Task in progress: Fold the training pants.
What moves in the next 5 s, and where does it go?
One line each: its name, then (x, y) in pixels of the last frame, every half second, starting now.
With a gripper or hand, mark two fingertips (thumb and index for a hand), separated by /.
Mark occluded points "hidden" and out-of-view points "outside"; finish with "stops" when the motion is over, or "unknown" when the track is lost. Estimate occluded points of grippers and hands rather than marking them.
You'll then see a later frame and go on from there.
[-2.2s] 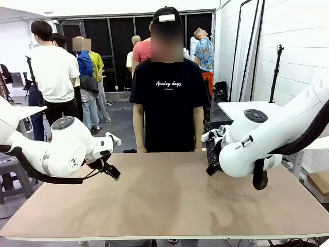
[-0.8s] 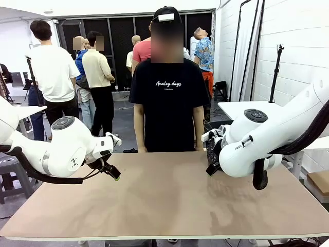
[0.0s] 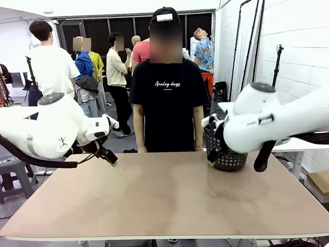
gray training pants: (228, 147) (228, 147) (228, 147) (228, 147) (228, 147) (228, 148) (228, 144) (222, 133) (195, 121) (167, 109) (166, 113)
hand on the left: (148, 158)/(144, 164) (151, 157)/(148, 163) (159, 154)/(157, 159) (179, 148)/(177, 152) (218, 138)/(216, 143) (235, 139)/(232, 144) (233, 137)/(229, 142) (221, 118)/(216, 123) (189, 98)/(185, 102) (157, 78)/(154, 82) (156, 86)/(153, 88)
hand on the right: (195, 157)/(197, 163) (198, 157)/(200, 163) (203, 155)/(205, 162) outside outside outside outside outside outside (192, 87)/(182, 94) (183, 94)/(176, 103)
robot's left gripper: (116, 166)/(101, 158) (111, 153)/(96, 144) (112, 143)/(97, 134) stops
robot's right gripper: (225, 156)/(210, 166) (228, 136)/(214, 146) (231, 131)/(216, 140) stops

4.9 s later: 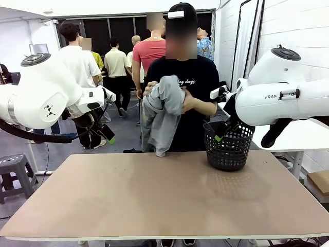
gray training pants: (164, 112) (169, 120) (172, 125) (172, 127) (172, 129) (171, 132) (170, 144) (168, 143) (161, 95) (161, 98) (168, 111)
hand on the left: (156, 83)/(154, 84) (157, 89)/(153, 85) (157, 91)/(154, 87) (155, 91)/(154, 93) (151, 89)/(150, 91) (147, 86)/(145, 89) (145, 103)/(144, 107) (140, 101)/(140, 105) (124, 33)/(124, 41) (117, 21)/(119, 36) (136, 41)/(137, 51)
hand on the right: (184, 90)/(178, 99) (176, 97)/(171, 102) (172, 97)/(171, 103) (176, 97)/(175, 105) (186, 95)/(183, 102) (195, 93)/(191, 99) (194, 105)/(191, 111) (193, 99)/(191, 104) (199, 31)/(193, 41) (203, 22)/(195, 39) (192, 41)/(188, 54)

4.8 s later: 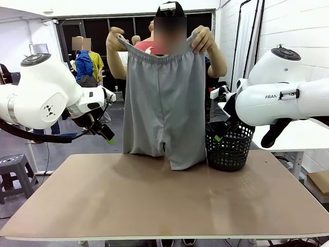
gray training pants: (165, 105) (172, 120) (176, 121) (174, 115) (170, 113) (170, 112) (168, 103) (164, 93) (164, 94) (164, 101) (163, 109)
hand on the left: (123, 32)/(126, 44) (154, 55)/(153, 61) (171, 58)/(166, 61) (160, 55)/(158, 62) (160, 54)/(159, 61) (162, 50)/(159, 56) (167, 32)/(165, 40) (163, 18)/(163, 26) (166, 23)/(165, 31) (165, 40)/(163, 48) (156, 56)/(154, 64)
hand on the right: (196, 31)/(193, 45) (186, 55)/(181, 66) (185, 59)/(179, 68) (190, 56)/(181, 65) (187, 65)/(181, 72) (188, 90)/(185, 96) (185, 120)/(185, 128) (187, 121)/(183, 128) (191, 130)/(187, 138) (185, 89)/(182, 94) (174, 67)/(168, 74)

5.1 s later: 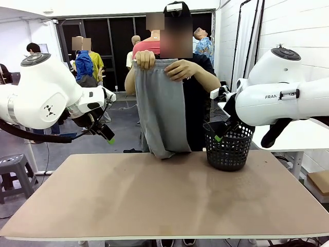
hand on the left: (155, 59)/(152, 67) (159, 68)/(158, 76) (159, 66)/(158, 75) (165, 65)/(162, 76) (168, 61)/(164, 73) (168, 62)/(164, 74) (169, 62)/(165, 74) (171, 65)/(167, 76) (173, 68)/(170, 79) (175, 71)/(171, 82) (174, 72)/(171, 83)
hand on the right: (172, 62)/(165, 70) (171, 66)/(166, 72) (184, 78)/(190, 78) (197, 135)/(200, 142) outside outside outside outside outside outside outside
robot's left gripper: (112, 142)/(97, 133) (112, 142)/(97, 133) (112, 142)/(97, 133) (112, 142)/(97, 133) (112, 142)/(97, 133) (112, 142)/(97, 133) (112, 142)/(97, 133) (104, 145)/(95, 131) (97, 144)/(98, 127) (100, 148)/(103, 131) (107, 146)/(110, 130)
robot's right gripper: (232, 130)/(217, 139) (232, 130)/(217, 139) (232, 130)/(217, 139) (232, 130)/(217, 139) (232, 130)/(217, 139) (232, 130)/(217, 139) (232, 130)/(217, 139) (228, 127)/(218, 141) (224, 127)/(224, 143) (225, 127)/(227, 144) (220, 124)/(220, 140)

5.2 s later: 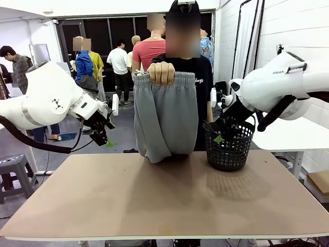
gray training pants: (166, 116) (167, 117) (168, 118) (169, 119) (170, 120) stops
hand on the left: (174, 73)/(171, 84) (175, 74)/(172, 85) (178, 76)/(174, 86) (180, 77)/(176, 88) (181, 79)/(178, 89) (183, 80)/(179, 90) stops
robot's left gripper: (112, 145)/(114, 129) (120, 142)/(122, 126) (129, 137)/(130, 120) (139, 133)/(139, 117) (144, 128)/(143, 112) (149, 121)/(150, 107) (154, 118)/(155, 105) (158, 116)/(159, 104) (161, 114)/(162, 102) (163, 110)/(164, 101) (165, 108)/(165, 105)
robot's right gripper: (216, 125)/(216, 141) (211, 124)/(211, 139) (205, 124)/(204, 138) (198, 118)/(197, 133) (195, 115)/(195, 130) (193, 113)/(193, 128) (188, 110)/(189, 124) (183, 107)/(186, 120) (181, 106)/(185, 119) (178, 105)/(180, 114) (178, 106)/(179, 108)

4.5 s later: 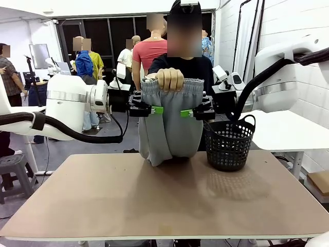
hand on the left: (183, 80)/(179, 91) (182, 81)/(179, 92) (180, 83)/(178, 94) (181, 80)/(176, 90) (183, 75)/(175, 80) (169, 105)/(163, 110) (152, 144)/(148, 150) (148, 151)/(146, 156) (152, 151)/(153, 156) (153, 150)/(155, 155) (154, 148)/(157, 154)
robot's left gripper: (163, 110)/(164, 101) (165, 108)/(165, 105) (165, 109)/(165, 108) stops

